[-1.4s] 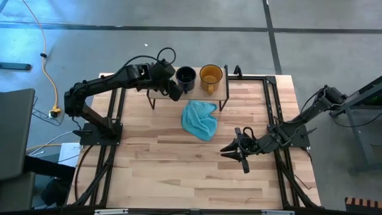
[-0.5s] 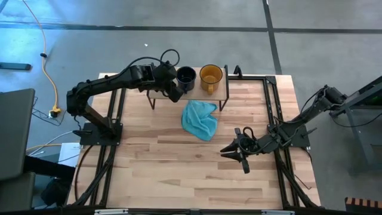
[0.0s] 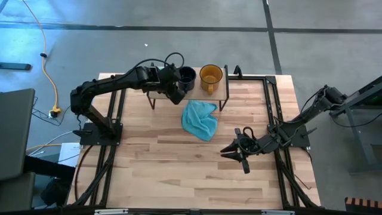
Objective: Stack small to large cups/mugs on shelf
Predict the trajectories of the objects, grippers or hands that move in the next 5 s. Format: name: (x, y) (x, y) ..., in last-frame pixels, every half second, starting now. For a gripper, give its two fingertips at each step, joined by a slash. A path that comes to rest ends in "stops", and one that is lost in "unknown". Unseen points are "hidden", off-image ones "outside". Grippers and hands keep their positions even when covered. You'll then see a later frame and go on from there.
robot's left gripper: (174, 86)/(176, 88) (169, 88)/(171, 90) (167, 90)/(169, 92) (163, 91)/(164, 93) (164, 85)/(167, 87) (165, 88)/(168, 88) (167, 91)/(172, 92) (160, 89)/(174, 92) (161, 89)/(172, 90) stops
robot's right gripper: (221, 155)/(220, 152) (221, 155)/(220, 152) (221, 155)/(220, 152) (221, 155)/(220, 152) (221, 156)/(220, 153) (222, 160)/(221, 157) (223, 162)/(222, 159) (224, 163)/(223, 160) stops

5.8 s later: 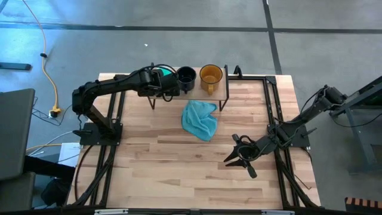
robot's left gripper: (159, 90)/(167, 90) (158, 91)/(165, 91) (157, 91)/(165, 92) (159, 100)/(166, 102) (149, 108)/(153, 114) (127, 87)/(130, 94) (121, 84)/(122, 93) (99, 93)/(95, 105) (110, 105)/(107, 116) (114, 114)/(110, 125) (141, 121)/(136, 131)
robot's right gripper: (225, 166)/(224, 163) (225, 166)/(224, 163) (225, 166)/(224, 163) (225, 166)/(224, 163) (222, 160)/(221, 157) (223, 131)/(222, 127) (249, 106)/(249, 102) (258, 104)/(258, 100) (269, 106)/(268, 102) (264, 116)/(262, 113) (260, 123)/(257, 120)

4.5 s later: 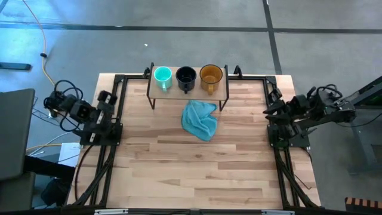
robot's left gripper: (114, 114)/(110, 125) (141, 121)/(136, 131) (141, 116)/(136, 125) (146, 113)/(143, 123) (138, 115)/(135, 124) (125, 114)/(121, 123) (140, 120)/(137, 128) (139, 118)/(137, 126) (144, 115)/(142, 123) (151, 121)/(150, 128) (154, 125)/(154, 131)
robot's right gripper: (264, 116)/(262, 113) (260, 123)/(257, 120) (263, 121)/(261, 118) (254, 116)/(253, 112) (255, 119)/(254, 116) (251, 116)/(251, 115) (250, 119)/(250, 118) (250, 119)/(249, 118) (248, 120)/(247, 119) stops

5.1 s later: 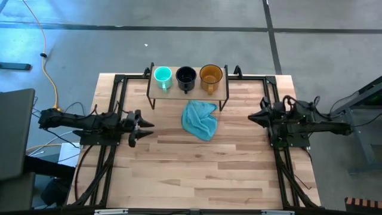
robot's right gripper: (247, 118)/(247, 118) (243, 121)/(243, 121) (242, 122)/(241, 122) (237, 126)/(237, 126) (236, 129)/(236, 129) (236, 125)/(236, 124) (236, 125)/(236, 124) (236, 130)/(236, 129) (239, 122)/(239, 122) stops

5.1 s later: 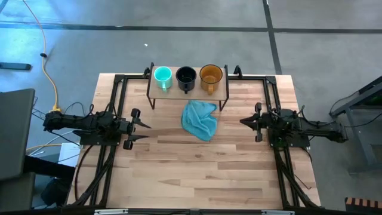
robot's left gripper: (152, 129)/(150, 137) (152, 127)/(150, 135) (154, 129)/(152, 136) (154, 130)/(153, 137) (154, 129)/(153, 137) (155, 124)/(154, 132) (148, 115)/(149, 123) (151, 127)/(149, 134) stops

